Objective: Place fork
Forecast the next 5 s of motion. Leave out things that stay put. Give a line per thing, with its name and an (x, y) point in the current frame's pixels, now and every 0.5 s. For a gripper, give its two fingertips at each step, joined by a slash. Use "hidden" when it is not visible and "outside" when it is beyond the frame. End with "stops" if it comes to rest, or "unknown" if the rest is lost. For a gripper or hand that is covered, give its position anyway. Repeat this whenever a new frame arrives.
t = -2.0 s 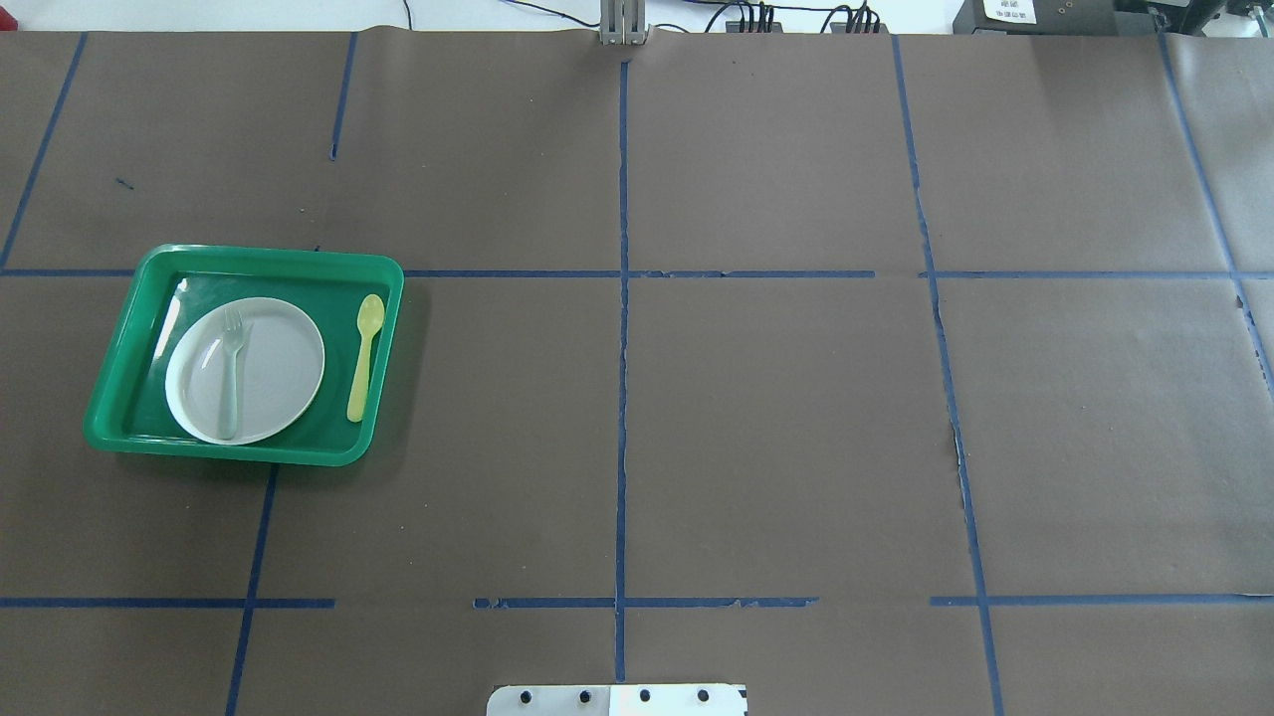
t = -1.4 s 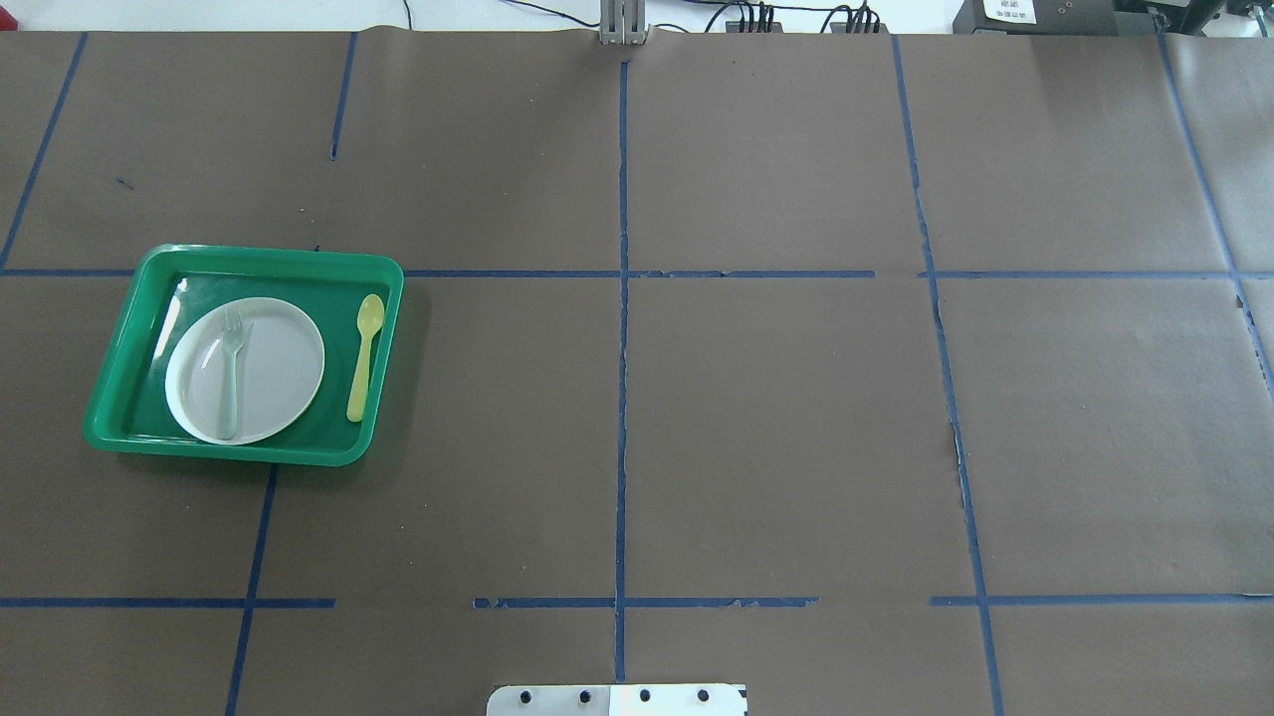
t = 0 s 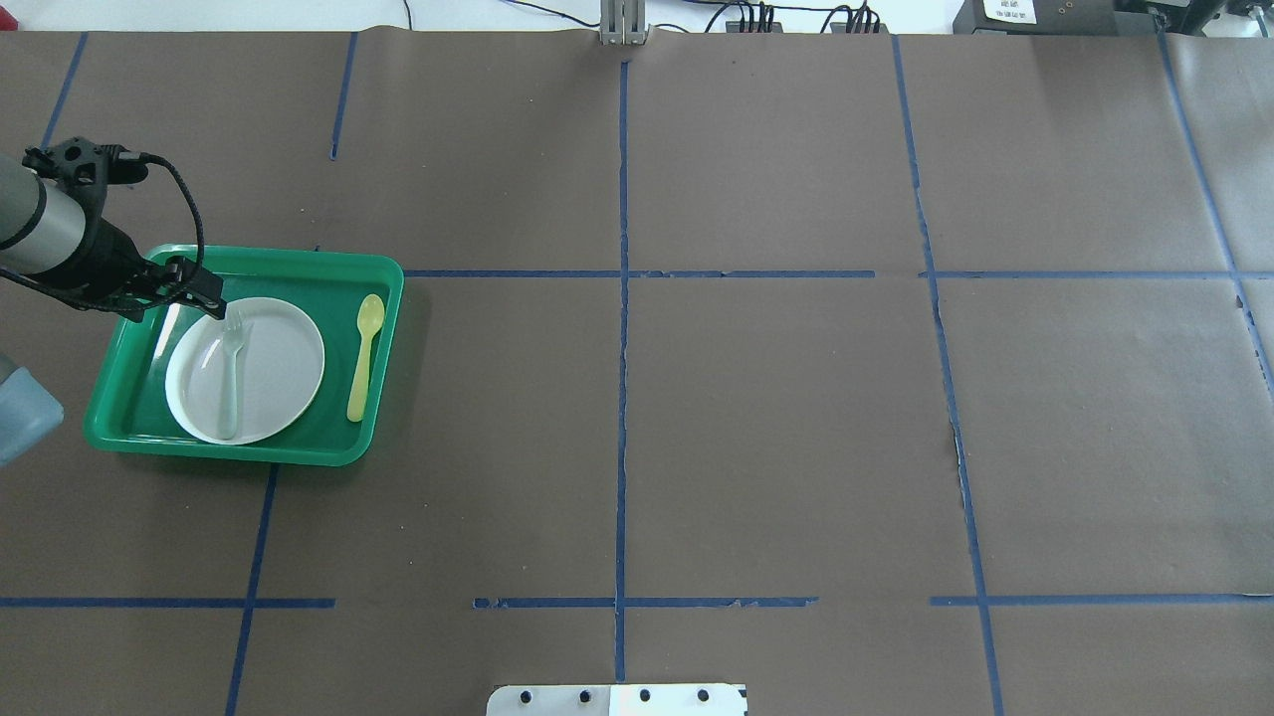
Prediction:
pale green plastic fork: (231, 370) (231, 370) (231, 370) (231, 370) (232, 370) (239, 369) (237, 366) (201, 359) (151, 348) stops
robot's left gripper: (136, 310)/(214, 312) (161, 333)/(238, 333) (180, 353)/(251, 353) (201, 366)/(261, 365) (209, 368)/(260, 369) (231, 369)/(245, 369) (233, 362)/(245, 362) (197, 357)/(208, 358) (139, 338)/(151, 340) (130, 337)/(150, 340) (97, 314)/(157, 324)

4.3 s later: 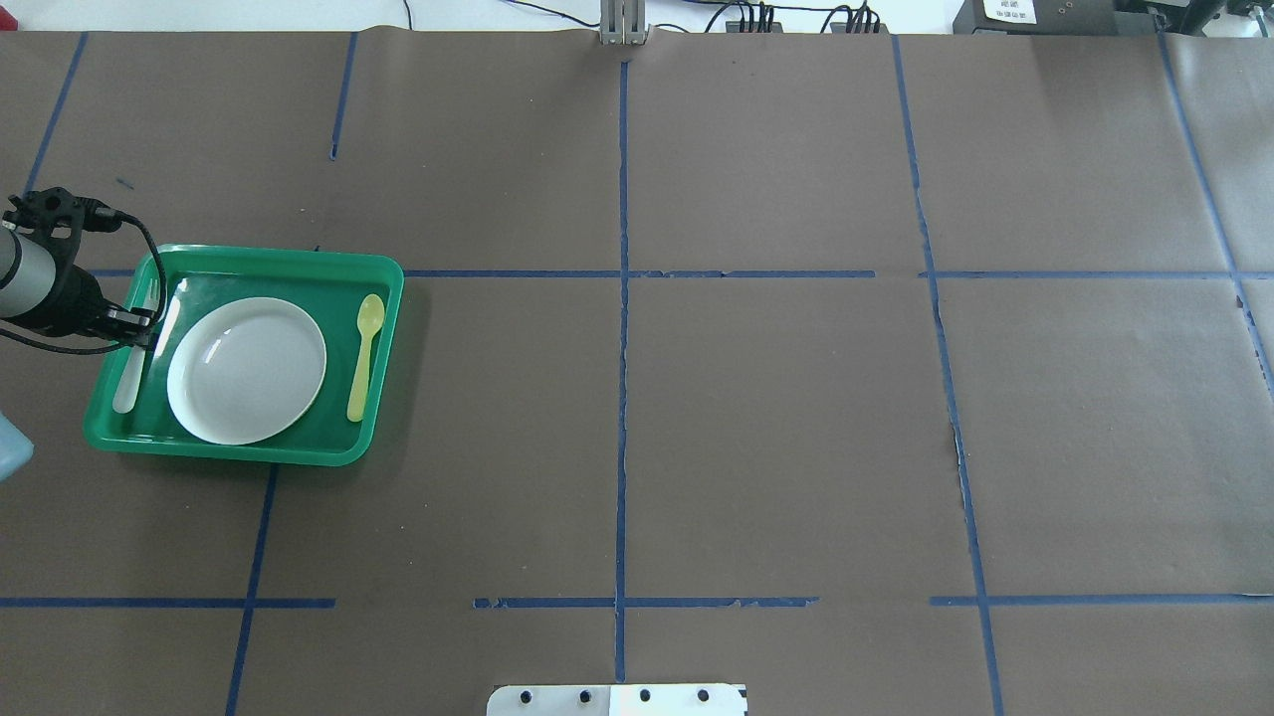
robot's left gripper: (134, 337)/(147, 340) (115, 330)/(159, 338) (38, 257)/(114, 275) outside outside outside outside outside stops

